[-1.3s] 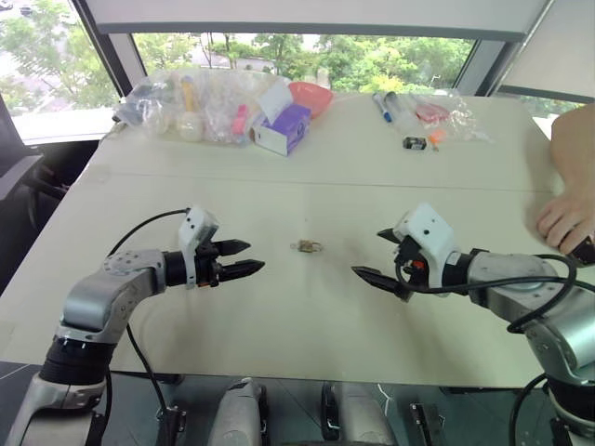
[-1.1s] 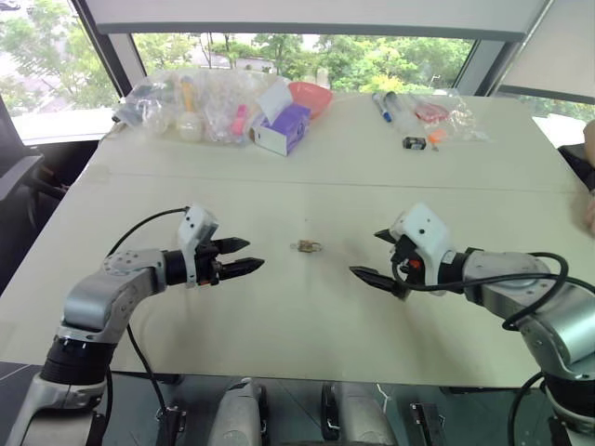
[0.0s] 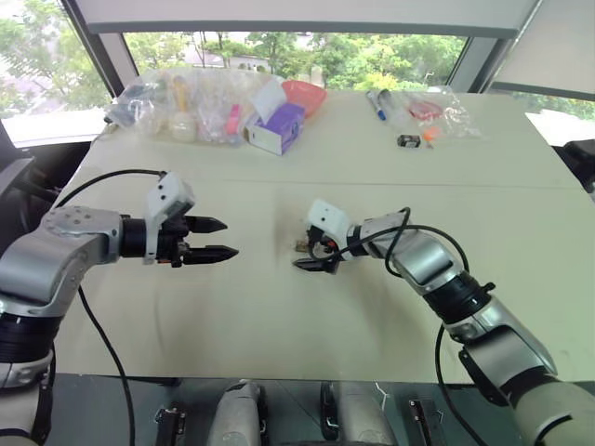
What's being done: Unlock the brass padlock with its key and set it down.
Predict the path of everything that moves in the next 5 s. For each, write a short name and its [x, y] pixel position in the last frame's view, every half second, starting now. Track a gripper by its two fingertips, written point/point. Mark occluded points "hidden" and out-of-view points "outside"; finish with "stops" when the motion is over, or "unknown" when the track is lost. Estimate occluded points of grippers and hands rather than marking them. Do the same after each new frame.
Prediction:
brass padlock: [306, 246] [309, 238] [305, 200] [303, 194] [299, 197] [297, 198] [300, 197] [300, 200] [299, 202] [296, 196] [294, 194]
small metal key: [292, 245] [295, 233] [290, 197] [289, 191] [284, 194] [283, 196] [285, 195] [284, 199] [283, 201] [281, 195] [279, 193]
left gripper: [228, 227]/[239, 252] [246, 211]/[258, 230] [269, 191]/[280, 204] [289, 188]/[292, 193] [287, 190]/[288, 193] [283, 195]/[286, 200] [288, 193]/[289, 196] [280, 185]/[283, 192] [275, 184]/[279, 195] [290, 190]/[293, 200] [293, 190]/[294, 198]
right gripper: [306, 231]/[292, 263] [303, 231]/[298, 242] [299, 194]/[296, 203] [296, 188]/[292, 198] [292, 190]/[289, 202] [290, 190]/[287, 203] [292, 190]/[289, 202] [292, 193]/[289, 205] [292, 195]/[289, 207] [290, 190]/[287, 203] [289, 189]/[286, 202]

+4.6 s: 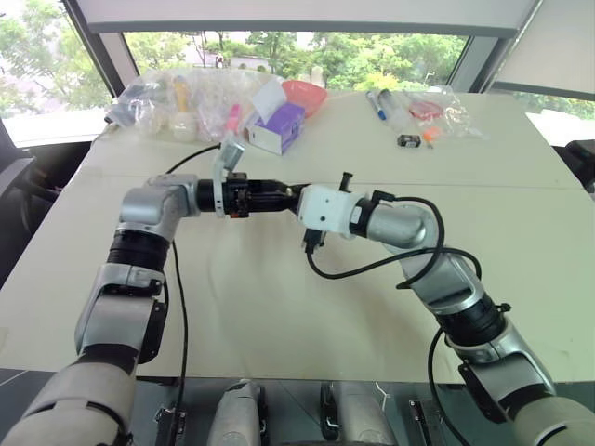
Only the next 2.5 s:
brass padlock: [296, 195] [294, 194] [294, 190] [291, 191] [293, 199] [337, 242]
small metal key: [281, 193] [279, 192] [278, 188] [275, 185] [278, 190] [324, 237]
left gripper: [294, 190]/[297, 200] [293, 190]/[294, 197] [296, 190]/[296, 196] [294, 187]/[294, 195] [297, 192]/[296, 199] [340, 235]/[338, 239]
right gripper: [290, 189]/[287, 202] [288, 189]/[285, 203] [324, 152]/[295, 192] [335, 156]/[301, 193] [338, 178]/[311, 217] [373, 248]/[348, 284]

